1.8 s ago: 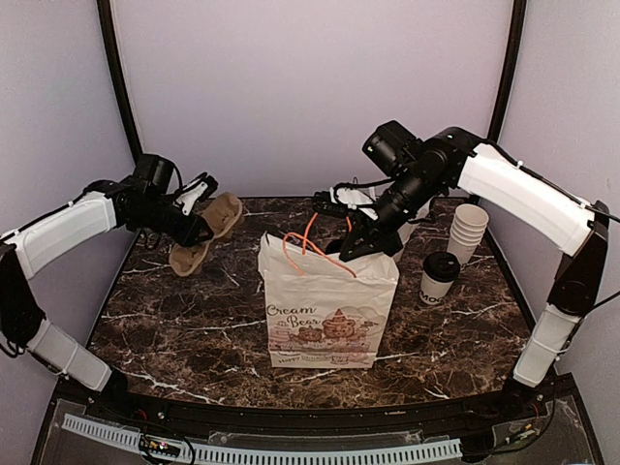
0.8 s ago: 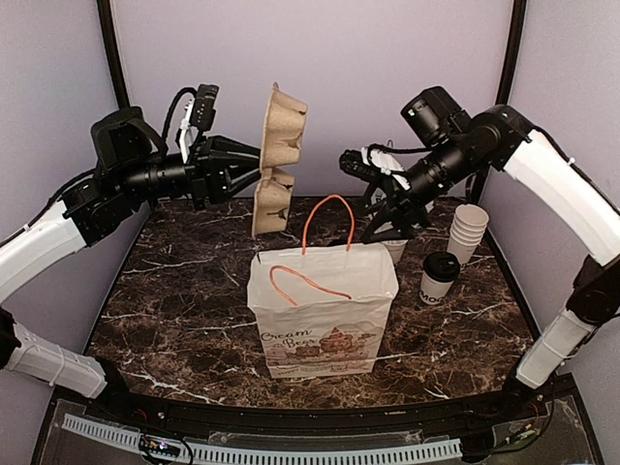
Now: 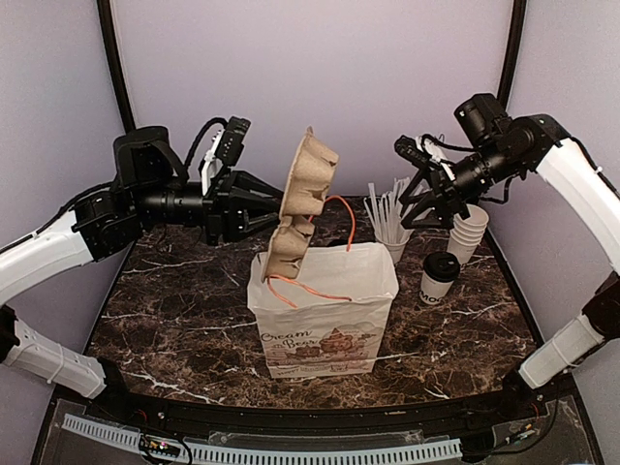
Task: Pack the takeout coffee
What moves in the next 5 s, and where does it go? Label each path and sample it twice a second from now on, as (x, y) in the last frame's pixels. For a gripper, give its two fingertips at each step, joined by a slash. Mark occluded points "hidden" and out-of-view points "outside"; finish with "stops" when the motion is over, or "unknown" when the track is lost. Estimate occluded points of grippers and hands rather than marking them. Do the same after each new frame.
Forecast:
white paper bag with orange handles: (323, 310) (327, 311) (331, 312) (331, 310) (325, 309) (315, 313) (308, 315) (302, 316) (298, 317) (300, 316) (302, 315)
brown pulp cup carrier: (301, 204) (317, 230) (325, 245) (323, 245) (319, 242) (312, 261) (305, 280) (297, 295) hidden hidden hidden
robot's left gripper: (292, 202)/(291, 213) (315, 233)/(316, 242) (321, 247)/(325, 258) (317, 232)/(324, 241) (317, 239)/(325, 247) (307, 245)/(315, 253) (304, 279)/(310, 292) (297, 295)/(303, 308) (296, 321)/(303, 332) (298, 344)/(306, 355) (296, 329)/(316, 355)
robot's right gripper: (404, 224)/(402, 201) (402, 232)/(399, 211) (402, 233)/(398, 212) (412, 283)/(394, 253) (344, 324)/(332, 298) (364, 330)/(343, 299) (417, 242)/(402, 202) (405, 252)/(394, 219) (401, 253)/(391, 220) (384, 256)/(375, 227) (380, 253)/(371, 225)

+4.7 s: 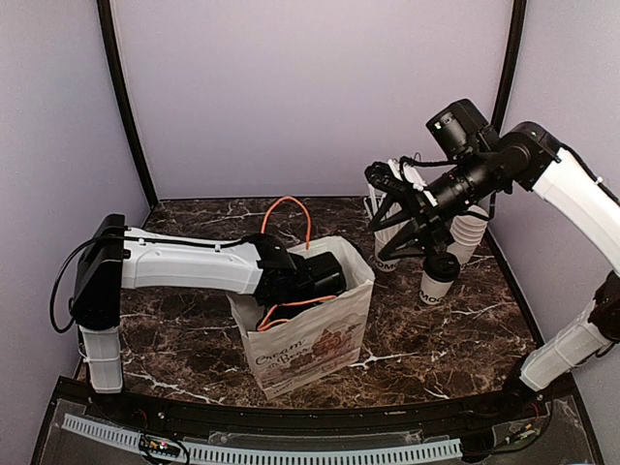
white paper bag with orange handles: (302, 316) (302, 315) (302, 313) (302, 312) (302, 312) (300, 310) (295, 282) (295, 272) (293, 289) (292, 300) (292, 309)
robot's left gripper: (299, 341)/(310, 356) (301, 316)/(321, 343) (308, 273)/(327, 304) (240, 166)/(268, 193) (273, 232)/(294, 247) (283, 260)/(286, 263) (276, 216)/(277, 216) (277, 199)/(277, 199) (277, 218)/(277, 218) (261, 205)/(286, 235) (227, 198)/(254, 228)
robot's right gripper: (381, 256)/(372, 228) (381, 253)/(372, 225) (390, 236)/(383, 211) (387, 236)/(378, 206) (348, 303)/(331, 271) (314, 316)/(313, 315) (299, 278)/(299, 277) (297, 259)/(296, 258) (296, 268)/(296, 267) (299, 291)/(287, 255) (347, 251)/(336, 207)

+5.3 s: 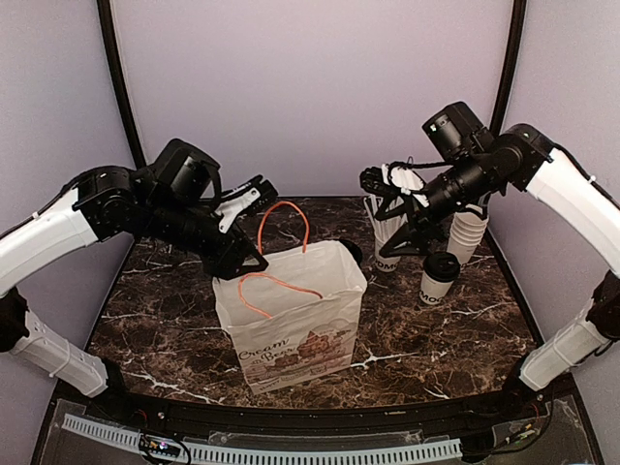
white paper bag with orange handles: (292, 316) (276, 279) (276, 282) (282, 300) (288, 315) (288, 289) (295, 280) (303, 287) (304, 281) stops
brown pulp cup carrier: hidden (268, 290) (267, 293) (267, 299) (279, 314) (294, 327) hidden hidden hidden hidden hidden
robot's left gripper: (253, 249)/(266, 266) (253, 247)/(254, 248) (237, 247)/(238, 248) (260, 277)/(261, 278) (268, 289)/(268, 290) (242, 228)/(242, 229) (266, 230)/(266, 230) (251, 223)/(271, 240) (242, 166)/(267, 185) (274, 179)/(291, 189) (290, 172)/(290, 172)
robot's right gripper: (382, 253)/(379, 217) (393, 240)/(393, 208) (389, 242)/(388, 211) (388, 244)/(386, 213) (387, 247)/(386, 216) (389, 232)/(383, 200) (390, 233)/(381, 200) (354, 276)/(337, 240) (317, 262)/(310, 231) (313, 250)/(308, 221) (298, 228)/(298, 227)

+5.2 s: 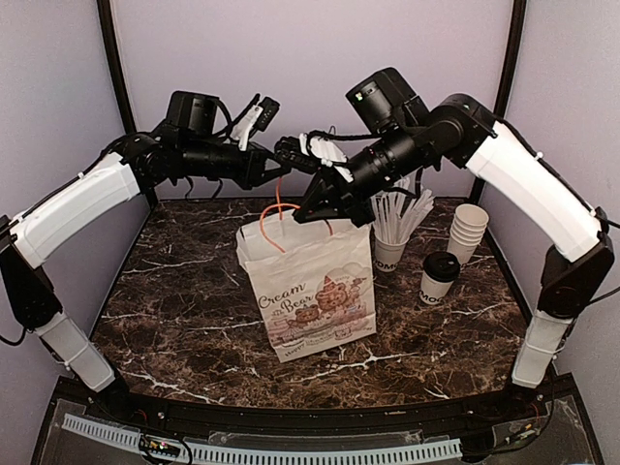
white paper bag with orange handles: (308, 281) (291, 242) (295, 244) (294, 248) (284, 253) (307, 275) (325, 291) stops
robot's left gripper: (288, 168)/(289, 168) (263, 119)/(264, 119) (255, 104)/(255, 104) (256, 118)/(257, 118) (257, 123)/(257, 124) (242, 118)/(264, 132) (223, 160)/(248, 179) (178, 204)/(210, 218) (182, 205)/(211, 218) stops
robot's right gripper: (296, 219)/(296, 218) (291, 181)/(291, 180) (289, 134)/(289, 133) (277, 149)/(277, 148) (273, 154)/(273, 153) (272, 184)/(268, 139) (333, 194)/(333, 152) (433, 236)/(447, 210) (445, 268)/(451, 238) (443, 272)/(448, 244) (441, 275)/(445, 249)

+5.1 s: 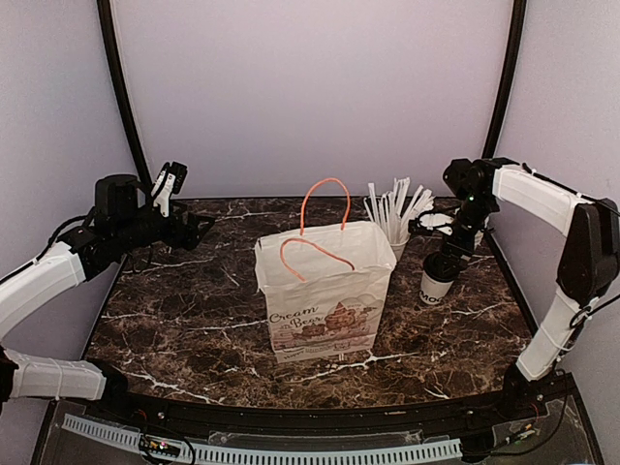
white paper bag with orange handles: (325, 291) (325, 291) (325, 291) (325, 291) (325, 291) (325, 291) (325, 291) (325, 291) (325, 292) (335, 312) (347, 335)
white coffee cup with black lid: (439, 278) (439, 278) (439, 278) (440, 272) (435, 254) (405, 205) (363, 213) (338, 242) (332, 271) (344, 301) (358, 327)
robot's left gripper: (186, 207)/(213, 220) (187, 207)/(214, 220) (188, 207)/(215, 221) (189, 207)/(215, 221) (205, 195)/(222, 209) (268, 188)/(279, 204) (268, 194)/(284, 214) (250, 186)/(269, 193) (265, 215)/(281, 219) (268, 223)/(283, 226) (291, 256)/(304, 260)
robot's right gripper: (441, 274)/(445, 249) (441, 275)/(445, 250) (440, 276)/(445, 252) (441, 274)/(446, 253) (449, 259)/(453, 233) (444, 189)/(444, 158) (383, 218)/(379, 182) (344, 254)/(341, 218) (344, 277)/(334, 242) (373, 341)/(353, 307) (378, 347)/(357, 313)

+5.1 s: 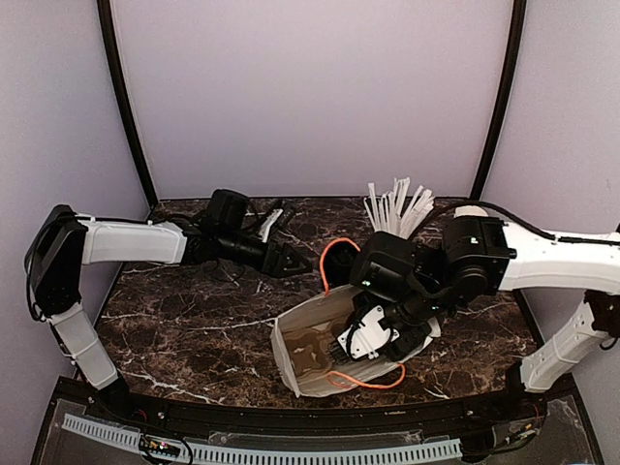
white paper bag with orange handles: (349, 339) (363, 357) (353, 346) (348, 338) (347, 332) (349, 332) (351, 328) (359, 331) (367, 342) (368, 351) (366, 349)
brown pulp cup carrier: (330, 344) hidden (342, 348) (340, 340) (342, 343) (345, 343) (347, 342) (348, 340) (352, 342) (358, 345) (358, 342)
white coffee cup with black lid: (360, 331) hidden hidden hidden hidden hidden hidden hidden (374, 325) stops
robot's left gripper: (297, 263)/(310, 267) (299, 266)/(311, 271) (303, 275)/(313, 279) (304, 278)/(313, 281) (285, 242)/(296, 251) (288, 239)/(294, 261) (311, 282)/(320, 298) (329, 288)/(329, 289) (340, 264)/(345, 295) (297, 231)/(304, 249) (296, 251)/(303, 262)
robot's right gripper: (381, 347)/(360, 313) (404, 347)/(381, 317) (378, 334)/(357, 302) (368, 327)/(349, 295) (368, 324)/(350, 291) (368, 324)/(352, 290) (375, 324)/(360, 289) (382, 331)/(367, 295) (398, 344)/(382, 309) (402, 341)/(384, 309) (392, 336)/(374, 305)

